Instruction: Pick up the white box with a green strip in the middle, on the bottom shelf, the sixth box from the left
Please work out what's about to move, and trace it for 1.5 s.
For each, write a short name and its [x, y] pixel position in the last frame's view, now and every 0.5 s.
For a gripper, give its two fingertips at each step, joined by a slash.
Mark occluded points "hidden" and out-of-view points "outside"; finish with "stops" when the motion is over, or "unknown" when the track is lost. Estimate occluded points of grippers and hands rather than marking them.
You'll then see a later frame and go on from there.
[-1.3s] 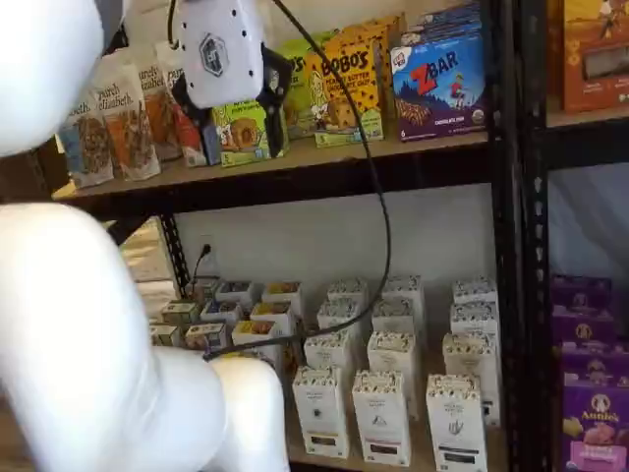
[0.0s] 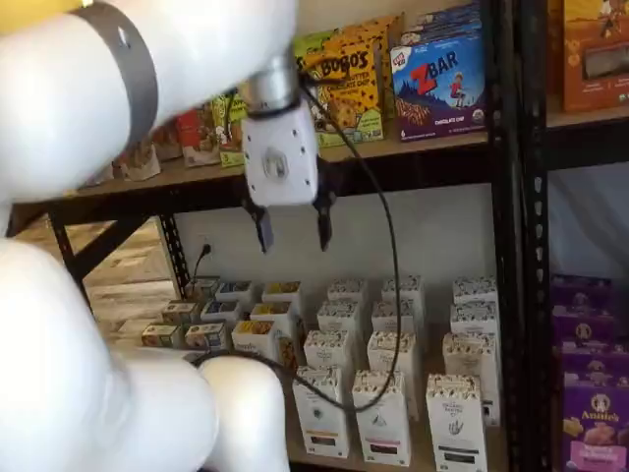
gripper: [269, 241]/[322, 239] [304, 320]/[354, 321] [333, 377]/[379, 378] [354, 402]/[398, 402]

